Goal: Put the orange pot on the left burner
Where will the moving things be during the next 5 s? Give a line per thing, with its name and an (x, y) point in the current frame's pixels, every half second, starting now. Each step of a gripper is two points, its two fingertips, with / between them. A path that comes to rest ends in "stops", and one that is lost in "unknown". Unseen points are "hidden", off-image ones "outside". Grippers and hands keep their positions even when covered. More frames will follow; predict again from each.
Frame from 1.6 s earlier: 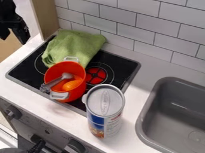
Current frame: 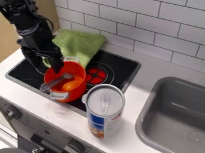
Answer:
orange pot: (65, 81) (64, 77) (63, 73) (61, 69) (46, 54) (35, 53) (33, 60) stops
gray spoon: (56, 82) (56, 78) (55, 75) (55, 71) (40, 56) (30, 55) (28, 62) (28, 63) stops
orange toy food: (72, 84) (71, 80) (70, 75) (68, 71) (52, 55) (41, 54) (38, 61) (38, 63) stops
black robot gripper: (37, 67)/(57, 73) (40, 68)/(55, 72) (42, 68)/(52, 71) (44, 69)/(50, 70) (29, 56)/(33, 57) (19, 55)/(23, 56) (18, 62)/(22, 63) (15, 61)/(25, 62) (10, 57)/(28, 57) (11, 59)/(30, 60) (12, 61)/(33, 63)

